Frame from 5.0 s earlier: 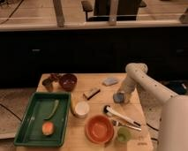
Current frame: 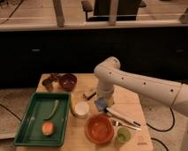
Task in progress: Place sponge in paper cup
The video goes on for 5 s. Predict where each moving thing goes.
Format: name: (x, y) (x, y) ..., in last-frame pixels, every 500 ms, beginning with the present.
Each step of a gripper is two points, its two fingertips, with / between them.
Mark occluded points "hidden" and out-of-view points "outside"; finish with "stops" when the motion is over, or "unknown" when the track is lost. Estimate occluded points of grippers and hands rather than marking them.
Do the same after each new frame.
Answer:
blue sponge: (101, 104) (99, 105) (97, 105) (94, 106) (92, 106) (90, 107) (88, 107) (85, 108) (83, 108) stops
robot's right gripper: (103, 104)/(101, 103) (97, 106)/(96, 105) (92, 106)/(91, 106) (90, 107)/(89, 106) (88, 108)/(86, 107) (87, 107)/(85, 107) (86, 108)/(84, 107) (85, 108)/(84, 108) stops

